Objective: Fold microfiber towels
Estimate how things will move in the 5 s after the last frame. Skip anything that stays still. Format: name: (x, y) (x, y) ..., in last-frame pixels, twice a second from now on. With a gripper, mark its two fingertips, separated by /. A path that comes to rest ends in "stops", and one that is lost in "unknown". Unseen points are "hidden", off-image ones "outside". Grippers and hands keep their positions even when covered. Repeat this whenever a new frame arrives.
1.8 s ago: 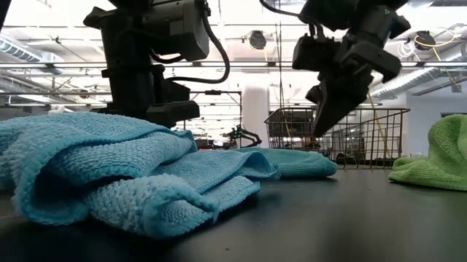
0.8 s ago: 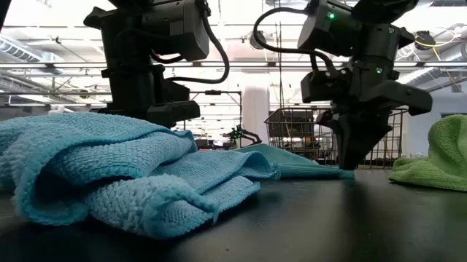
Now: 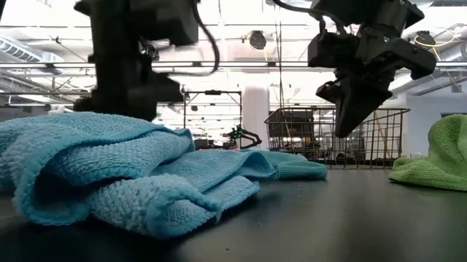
robot's left gripper: (129, 160)/(136, 161) (137, 140)/(144, 140) (201, 130)/(207, 129) (199, 142)/(205, 140) (180, 168)/(186, 170) (131, 144)/(136, 147) (181, 114)/(187, 113) (176, 159)/(183, 161) (139, 144)/(144, 148) (158, 124)/(165, 124) (138, 145)/(145, 145)
robot's right gripper: (342, 136)/(342, 136) (299, 114)/(299, 114) (282, 104)/(282, 104) (280, 105)/(280, 105) (276, 108)/(276, 108) stops

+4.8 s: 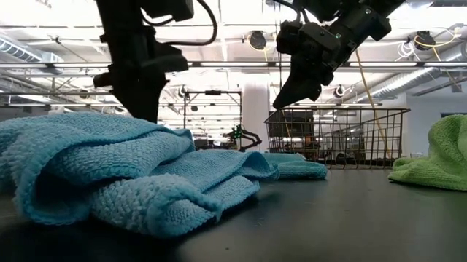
robot's left gripper: (147, 129)/(154, 129) (134, 160)/(142, 160) (138, 158)/(146, 159) (139, 159)/(146, 159) (141, 156)/(147, 157) (117, 174)/(123, 177) (136, 168)/(142, 171) (155, 171)/(162, 172) stops
robot's right gripper: (275, 106)/(275, 106) (278, 109)/(278, 109) (278, 109)/(278, 109) (278, 109)/(278, 109) (278, 109)/(278, 109) (278, 109)/(278, 109) (278, 109)/(278, 109) (287, 112)/(287, 112) (324, 131)/(323, 131) (320, 133)/(321, 137) (320, 153)/(323, 158)

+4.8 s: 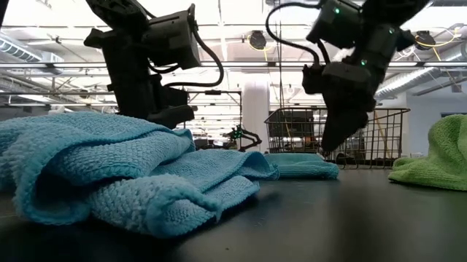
teal microfiber towel: (245, 165) (248, 165) (251, 165) (251, 165) (255, 163) (267, 164) (269, 155) (272, 150) (269, 147) (264, 145) (259, 142)
robot's left gripper: (152, 172)/(158, 173) (156, 172)/(163, 173) (159, 171)/(166, 172) (159, 171)/(166, 172) (162, 170)/(169, 170) (180, 151)/(187, 151) (182, 158)/(188, 158) (206, 174)/(213, 174) (213, 161)/(220, 160) (203, 130)/(209, 129) (185, 136)/(191, 135)
robot's right gripper: (325, 149)/(327, 153) (325, 165)/(328, 169) (319, 163)/(323, 169) (310, 168)/(314, 173) (312, 161)/(312, 161) (330, 168)/(330, 168) (317, 133)/(317, 133) (314, 120)/(314, 120) (293, 89)/(293, 89) (302, 97)/(302, 97) (263, 104)/(263, 104)

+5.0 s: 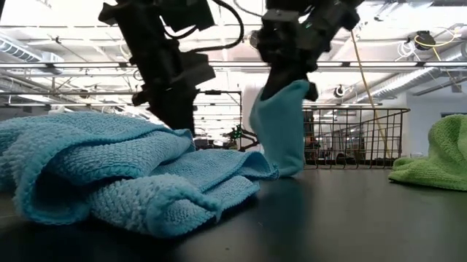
teal microfiber towel: (259, 142) (237, 141) (221, 147) (212, 150) hidden hidden hidden hidden hidden hidden hidden
robot's left gripper: (185, 136)/(191, 135) (167, 115)/(168, 115) (166, 116)/(167, 116) (165, 117)/(167, 116) (166, 118)/(167, 118) (171, 134)/(173, 134) (181, 131)/(184, 130) (174, 163)/(189, 160) (176, 163)/(191, 160) (193, 158)/(208, 151) (185, 136)/(199, 129)
robot's right gripper: (263, 104)/(263, 104) (215, 113)/(215, 113) (200, 118)/(202, 122) (190, 104)/(196, 116) (210, 110)/(215, 121) (218, 123)/(223, 133) (224, 123)/(228, 132) (237, 117)/(240, 126) (235, 135)/(235, 135) (239, 140)/(239, 140) (230, 125)/(230, 125)

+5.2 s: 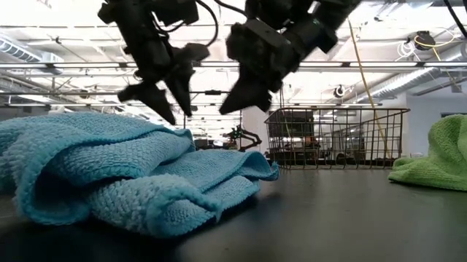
robot's left gripper: (173, 122)/(187, 115) (145, 117)/(158, 113) (145, 117)/(159, 112) (164, 110)/(178, 103) (191, 140)/(205, 133) (211, 135)/(225, 125) (215, 134)/(218, 132) (224, 146)/(224, 146) (202, 163)/(202, 163) (148, 165)/(148, 165) (195, 139)/(195, 138)
robot's right gripper: (220, 111)/(220, 111) (213, 160)/(213, 160) (247, 179)/(247, 179) (248, 152)/(248, 152) (244, 156)/(244, 156) (242, 164)/(242, 164) (243, 164)/(243, 164) (245, 166)/(245, 166) (253, 170)/(253, 170) stops

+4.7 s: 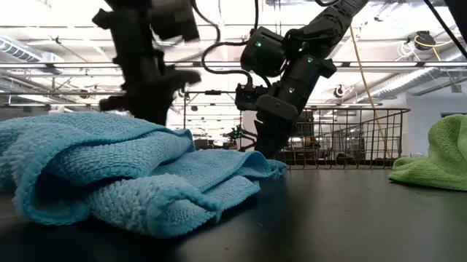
teal microfiber towel: (227, 166) (227, 166) (227, 166) (227, 166) (227, 166) (228, 166) (227, 166) (227, 166) (227, 166) (222, 166) (211, 167)
light blue microfiber towel: (124, 172) (124, 172) (124, 172) (123, 171) (121, 171) (114, 170) stops
robot's left gripper: (167, 141)/(168, 141) (196, 157)/(196, 157) (163, 147)/(163, 146) (214, 142)/(214, 142) (183, 177)/(183, 177) (193, 136)/(193, 136) (205, 157)/(205, 157) (199, 164)/(199, 164) (197, 165)/(197, 165) (193, 167)/(193, 167) (128, 179)/(128, 179)
robot's right gripper: (253, 170)/(253, 170) (252, 170)/(252, 170) (253, 170)/(253, 170) (252, 170)/(252, 170) (254, 171)/(254, 171) (255, 173)/(255, 173) (252, 172)/(252, 172) (248, 139)/(248, 139) (253, 158)/(253, 158) (248, 179)/(248, 179) (251, 182)/(251, 182)

